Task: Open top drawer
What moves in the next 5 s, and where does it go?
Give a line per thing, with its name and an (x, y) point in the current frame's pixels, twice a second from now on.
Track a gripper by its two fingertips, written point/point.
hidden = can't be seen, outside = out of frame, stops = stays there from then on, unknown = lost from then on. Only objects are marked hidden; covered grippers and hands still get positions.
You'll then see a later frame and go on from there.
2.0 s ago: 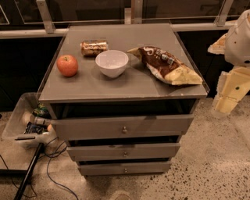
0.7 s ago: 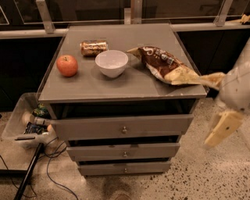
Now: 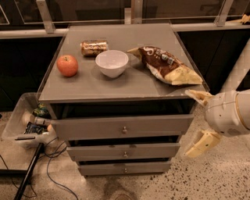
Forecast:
robot gripper: (186, 92)/(187, 155) (179, 94)/(181, 157) (171, 99)/(172, 160) (162, 105)/(161, 164) (159, 107)/(155, 163) (158, 109)/(154, 161) (158, 109)/(154, 157) (156, 110)/(154, 157) (155, 111)/(155, 157) (151, 111)/(152, 157) (150, 111)/(150, 154)

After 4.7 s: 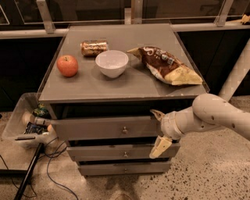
grey wooden drawer with knob: (123, 114) (123, 114) (122, 115) (122, 116) (121, 117) (122, 120) (122, 121) stops
robot gripper: (150, 111)/(151, 157) (150, 111)/(149, 153) (150, 112)/(148, 146) (148, 115)/(147, 138) (147, 118)/(147, 130) (147, 123)/(147, 130) (147, 125)/(148, 132) (147, 125)/(148, 133) (147, 127)/(148, 135) (147, 127)/(148, 141) (147, 127)/(148, 147)

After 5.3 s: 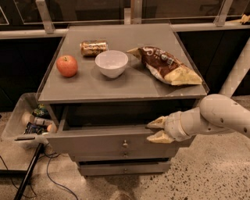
grey wooden drawer with knob: (122, 123) (122, 125) (121, 128) (122, 130) stops
robot gripper: (146, 126)/(147, 139) (148, 129)/(149, 138) (148, 134)/(150, 141) (152, 139)/(152, 143) (152, 139)/(153, 144) (152, 136)/(153, 150) (153, 133)/(153, 157) (158, 123)/(159, 172) (161, 124)/(162, 175) (163, 125)/(165, 178) (163, 125)/(166, 179)

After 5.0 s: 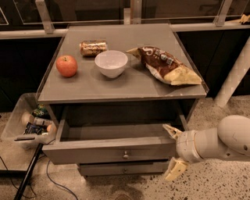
grey wooden drawer with knob: (122, 130) (122, 130) (122, 131) (122, 132) (121, 134) (121, 135) (121, 138) (121, 140) (121, 141) stops
robot gripper: (163, 125)/(166, 179) (162, 129)/(164, 183) (161, 132)/(162, 177) (160, 135)/(160, 166) (159, 138)/(157, 154) (158, 140)/(157, 155) (159, 145)/(158, 160) (159, 147)/(159, 163) (160, 149)/(160, 165) (160, 149)/(160, 168) (160, 150)/(161, 177)

